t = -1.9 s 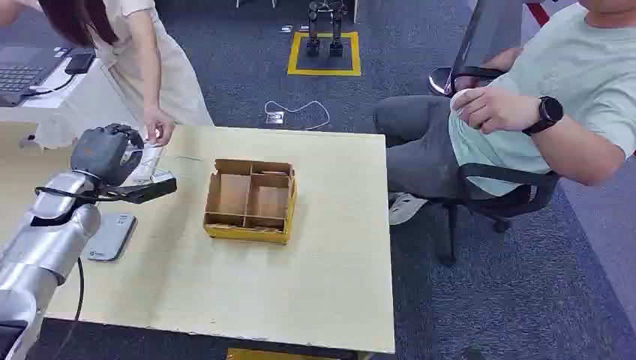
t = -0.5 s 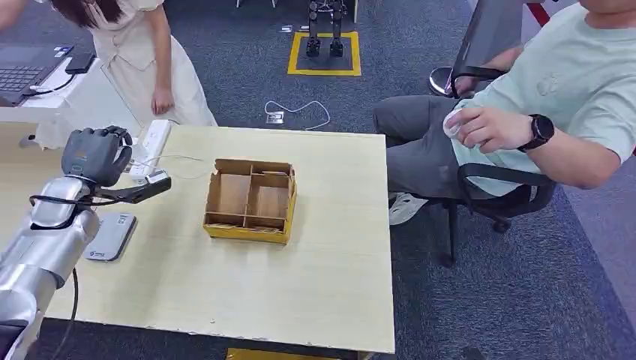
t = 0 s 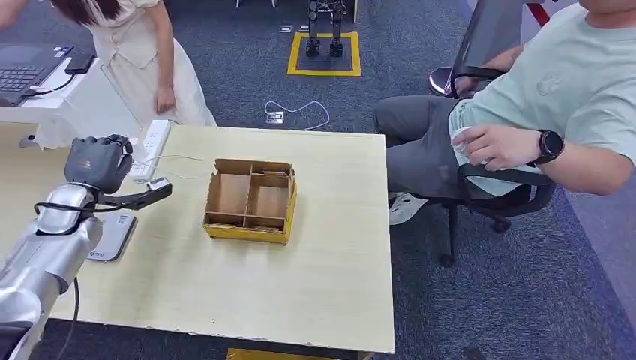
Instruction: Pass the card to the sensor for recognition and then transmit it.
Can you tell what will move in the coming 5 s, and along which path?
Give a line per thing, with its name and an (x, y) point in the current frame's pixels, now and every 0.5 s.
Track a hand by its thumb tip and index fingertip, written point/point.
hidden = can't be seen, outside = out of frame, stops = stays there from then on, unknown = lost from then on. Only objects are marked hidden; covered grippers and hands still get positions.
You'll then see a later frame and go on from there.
white card: (126, 156) (127, 183) (121, 198) (108, 202) (94, 206) (97, 215) (96, 223) (97, 229) (100, 233) (103, 238) (114, 226)
robot hand: (129, 157)/(129, 150) (133, 185)/(134, 179) (125, 200)/(126, 193) (111, 204)/(111, 197) (96, 208)/(96, 201) (98, 217)/(97, 210) (98, 225)/(98, 218) (99, 231)/(100, 224) (101, 236)/(102, 229) (104, 241)/(105, 234) (117, 228)/(118, 222)
human hand (man, with watch) on the right: (462, 131)/(452, 142) (470, 149)/(460, 162) (469, 160)/(459, 174) (472, 167)/(462, 181) (474, 174)/(465, 188) (480, 173)/(472, 187) (479, 177)/(470, 191) (476, 179)/(467, 192) (472, 178)/(463, 191) (468, 178)/(459, 189) (463, 152)/(453, 163)

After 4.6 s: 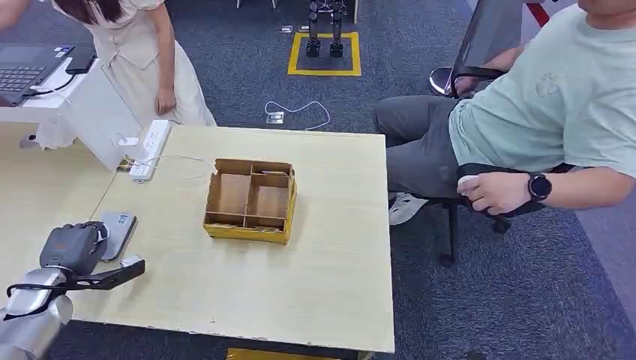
white card: (103, 239) (117, 223) (131, 207) (131, 177) (121, 136) (131, 118) (159, 113) (194, 124) (191, 128) (188, 132) (188, 132)
robot hand: (104, 242)/(105, 235) (121, 225)/(121, 219) (137, 209)/(136, 202) (137, 178)/(135, 172) (126, 138)/(124, 131) (126, 125)/(119, 107) (137, 135)/(118, 90) (154, 153)/(136, 96) (135, 168)/(131, 107) (115, 183)/(126, 117) (146, 215)/(171, 156)
human hand (woman) on the left: (157, 110)/(162, 115) (159, 109)/(164, 114) (161, 108)/(165, 113) (148, 107)/(155, 118) (124, 107)/(136, 128) (130, 111)/(138, 120) (160, 106)/(169, 113) (192, 111)/(200, 115) (187, 111)/(194, 116) (183, 110)/(189, 116) (151, 107)/(156, 112)
human hand (man, with watch) on the right: (467, 178)/(458, 189) (462, 146)/(452, 156) (457, 113)/(447, 123) (447, 94)/(436, 104) (434, 85)/(423, 94) (432, 81)/(420, 91) (442, 80)/(430, 90) (471, 76)/(460, 88) (492, 68)/(482, 81) (513, 60)/(505, 74) (508, 56)/(499, 68)

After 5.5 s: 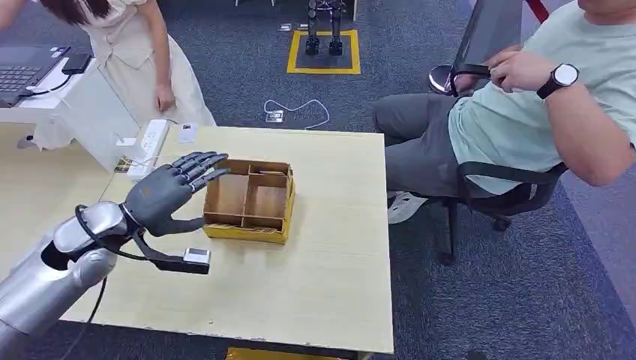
robot hand: (206, 221)/(229, 171) (229, 222)/(254, 173) (231, 222)/(257, 177) (231, 223)/(255, 179) (228, 223)/(251, 179) (227, 219)/(249, 173) (217, 211)/(239, 161) (196, 211)/(218, 157) (175, 211)/(198, 153) (111, 195)/(144, 128) (110, 209)/(147, 146)
human hand (man, with watch) on the right: (498, 58)/(489, 68) (488, 64)/(479, 74) (482, 70)/(473, 81) (481, 72)/(471, 82) (485, 65)/(475, 74) (489, 55)/(479, 63) (493, 55)/(483, 63) (505, 54)/(495, 64) (516, 54)/(506, 66) (513, 62)/(504, 74) (505, 74)/(496, 86)

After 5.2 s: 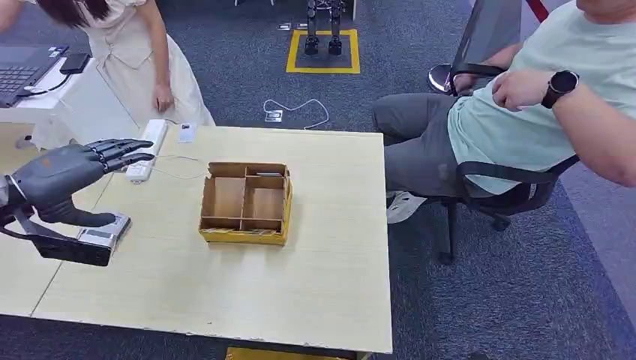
robot hand: (115, 218)/(154, 157) (132, 241)/(175, 185) (158, 266)/(198, 216) (187, 266)/(219, 217) (217, 266)/(240, 219) (227, 263)/(248, 215) (228, 253)/(246, 205) (226, 246)/(244, 199) (223, 245)/(240, 196) (219, 239)/(234, 190) (216, 234)/(230, 185)
human hand (man, with watch) on the right: (501, 80)/(492, 91) (499, 86)/(490, 95) (491, 92)/(482, 103) (486, 90)/(477, 100) (482, 88)/(473, 97) (478, 89)/(467, 98) (474, 92)/(463, 102) (473, 93)/(463, 103) (475, 91)/(465, 100) (478, 88)/(468, 98) (482, 88)/(472, 98)

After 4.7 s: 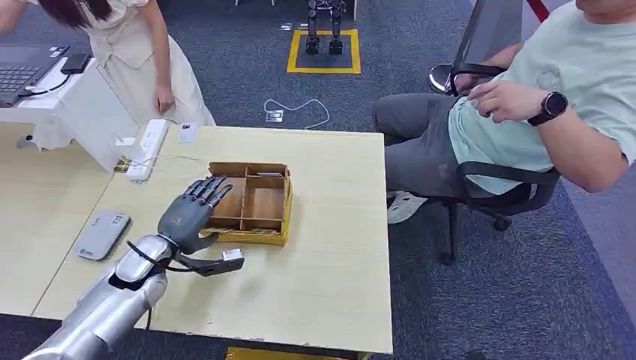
robot hand: (218, 235)/(232, 186) (215, 234)/(229, 185) (214, 234)/(228, 184) (205, 245)/(221, 194) (198, 252)/(216, 200) (199, 257)/(220, 206) (205, 260)/(226, 208) (212, 260)/(233, 208) (217, 247)/(236, 197) (224, 239)/(240, 189) (226, 233)/(238, 204)
human hand (man, with watch) on the right: (478, 88)/(468, 98) (485, 88)/(475, 98) (489, 87)/(480, 97) (491, 86)/(483, 96) (494, 84)/(485, 94) (492, 80)/(483, 90) (487, 79)/(478, 89) (481, 82)/(471, 92) stops

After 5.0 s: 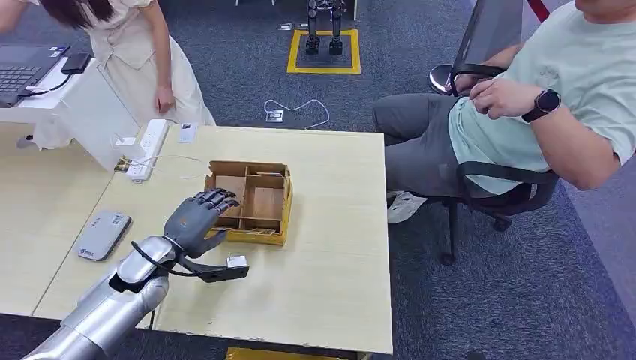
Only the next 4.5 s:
yellow divided cardboard box: (246, 203) (239, 205) (236, 206) (235, 206) (235, 206) (233, 203) (231, 198) stops
robot hand: (226, 233)/(238, 204) (226, 226)/(232, 212) (227, 224)/(230, 215) (227, 224)/(230, 215) (227, 224)/(230, 216) (220, 218)/(224, 210) (191, 183)/(194, 176) (146, 125)/(150, 119) (122, 88)/(126, 82) (116, 75)/(120, 68)
human hand (woman) on the left: (156, 108)/(161, 114) (156, 108)/(161, 114) (156, 108)/(161, 114) (156, 108)/(161, 114) (156, 108)/(161, 114) (156, 108)/(161, 114) (156, 108)/(161, 114) (151, 81)/(155, 87) (134, 82)/(136, 93) (119, 97)/(119, 112)
human hand (man, with watch) on the right: (479, 85)/(470, 95) (480, 85)/(471, 96) (482, 83)/(473, 94) (485, 79)/(475, 90) (488, 75)/(478, 86) (503, 58)/(493, 70) (514, 42)/(503, 54) (480, 44)/(468, 57) (455, 51)/(442, 64) (446, 55)/(433, 68)

